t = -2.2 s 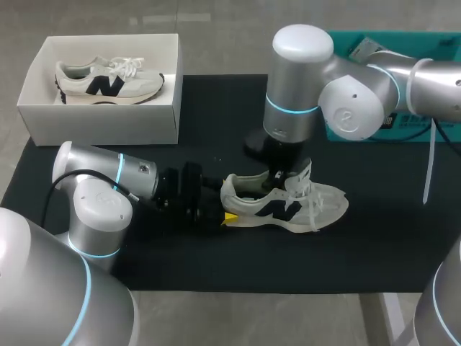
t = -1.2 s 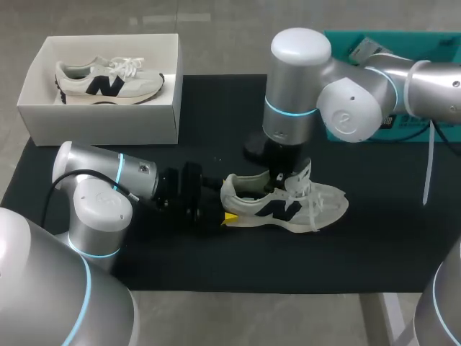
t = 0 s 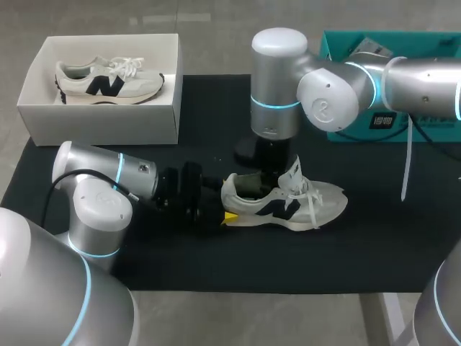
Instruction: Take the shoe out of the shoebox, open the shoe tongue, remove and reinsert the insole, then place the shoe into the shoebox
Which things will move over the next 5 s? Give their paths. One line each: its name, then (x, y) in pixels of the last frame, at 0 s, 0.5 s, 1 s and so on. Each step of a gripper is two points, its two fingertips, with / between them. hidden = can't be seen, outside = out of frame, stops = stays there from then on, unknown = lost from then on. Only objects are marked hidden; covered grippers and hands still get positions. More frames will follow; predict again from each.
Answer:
black insole: (282, 206) (282, 208) (282, 209) (282, 210) (283, 210) (283, 206) (282, 199) (279, 190) (273, 180) (270, 175) (266, 170)
robot's right gripper: (270, 208)/(273, 198) (270, 212)/(273, 200) (272, 207)/(273, 201) (273, 206)/(273, 206) (273, 208)/(273, 208) (276, 201)/(276, 201) (282, 191)/(282, 191) (281, 178)/(281, 178) (271, 163)/(271, 163) (270, 160)/(270, 160) (265, 157)/(265, 157)

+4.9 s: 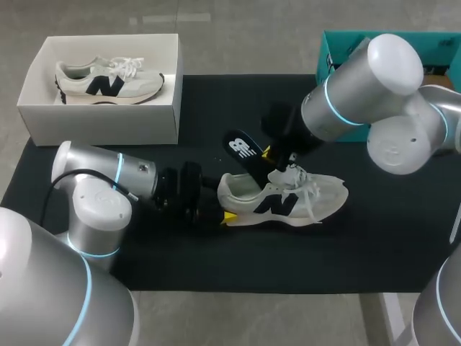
black insole: (268, 174) (256, 156) (253, 123) (251, 104) (250, 101) (246, 92) (234, 79) (233, 81) (246, 96) (263, 112) (280, 128)
robot's right gripper: (267, 159)/(267, 159) (256, 144)/(256, 144) (253, 107)/(253, 107) (251, 91)/(251, 90) (251, 91)/(251, 90) (250, 91)/(251, 90) (237, 63)/(237, 63) (237, 71)/(237, 71) (250, 80)/(250, 80) (273, 97)/(274, 97) (291, 105)/(291, 105)

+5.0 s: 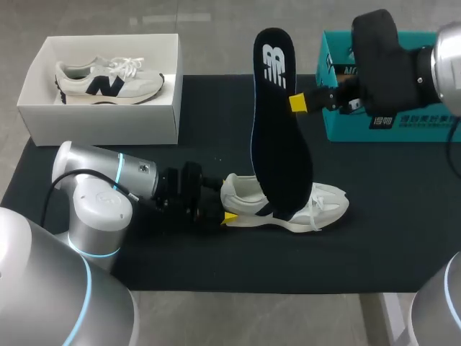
black insole: (280, 128) (286, 126) (291, 125) stops
robot's left gripper: (234, 194)/(236, 216) (234, 194)/(236, 216) (234, 194)/(236, 216) (232, 189)/(234, 215) (233, 180)/(233, 208) (230, 179)/(228, 206) (230, 179)/(229, 206) (231, 173)/(228, 202) (230, 169)/(226, 199) (230, 164)/(228, 193) (254, 152)/(253, 182)
robot's right gripper: (291, 105)/(291, 105) (298, 110)/(298, 110) (304, 106)/(305, 106) stops

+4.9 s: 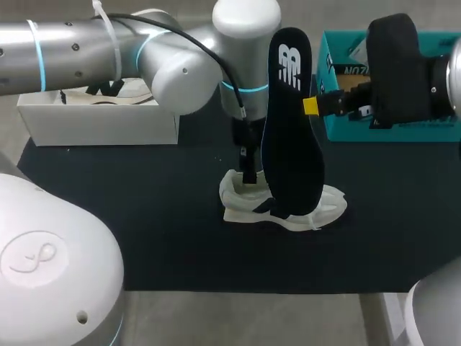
white sneaker: (282, 200) (282, 200) (282, 198) (279, 192) (273, 181) (267, 170) (260, 161) (253, 162) (257, 162) (262, 165) (262, 167)
robot's left gripper: (251, 153)/(250, 184) (268, 153)/(267, 181) (274, 172)/(273, 184) (275, 178)/(275, 179) (274, 156)/(273, 156) (264, 148)/(264, 148) (268, 147)/(267, 147) (266, 151)/(265, 151) (267, 151)/(266, 151) (273, 153)/(272, 152) (289, 155)/(271, 152)

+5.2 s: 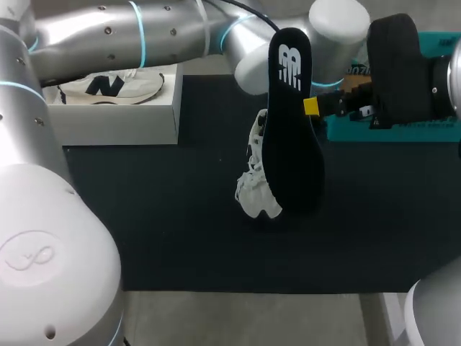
black insole: (292, 125) (292, 125) (292, 125) (292, 125) (292, 125) (292, 125) (294, 122) (300, 106) (309, 101) (318, 95) (322, 81)
robot's left gripper: (296, 149)/(268, 148) (304, 120)/(271, 131) (310, 96)/(278, 118) (310, 79)/(282, 106) (309, 79)/(282, 107) (309, 79)/(282, 107) (309, 79)/(282, 107) (302, 61)/(280, 94) (292, 36)/(275, 71) (281, 22)/(272, 62) (268, 18)/(262, 58)
robot's right gripper: (306, 109)/(306, 109) (306, 109)/(306, 109) (306, 109)/(306, 109) (306, 109)/(306, 109) (306, 109)/(306, 109) (306, 109)/(306, 109) (306, 109)/(306, 109) (322, 90)/(322, 90) (347, 85)/(347, 86) (352, 72)/(352, 73) (343, 61)/(343, 61)

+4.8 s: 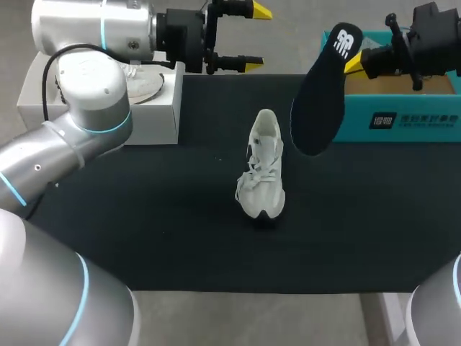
black insole: (323, 92) (315, 69) (303, 63) (299, 69) (305, 71) (304, 69) (303, 69) (301, 66) (293, 58) (287, 53) (284, 53)
robot's left gripper: (271, 19)/(264, 60) (277, 29)/(271, 69) (295, 39)/(291, 77) (298, 46)/(295, 82) (294, 56)/(292, 76) (299, 66)/(298, 79) (301, 73)/(300, 74) (299, 70)/(299, 71) (291, 60)/(291, 61) (284, 54)/(284, 55) (280, 52)/(280, 54)
robot's right gripper: (345, 70)/(345, 70) (337, 43)/(337, 43) (314, 38)/(314, 38) (308, 44)/(308, 44) (314, 45)/(314, 45) (310, 46)/(310, 46) (312, 44)/(312, 45) (311, 23)/(325, 48) (317, 10)/(330, 44) (344, 38)/(349, 72) (351, 47)/(347, 82)

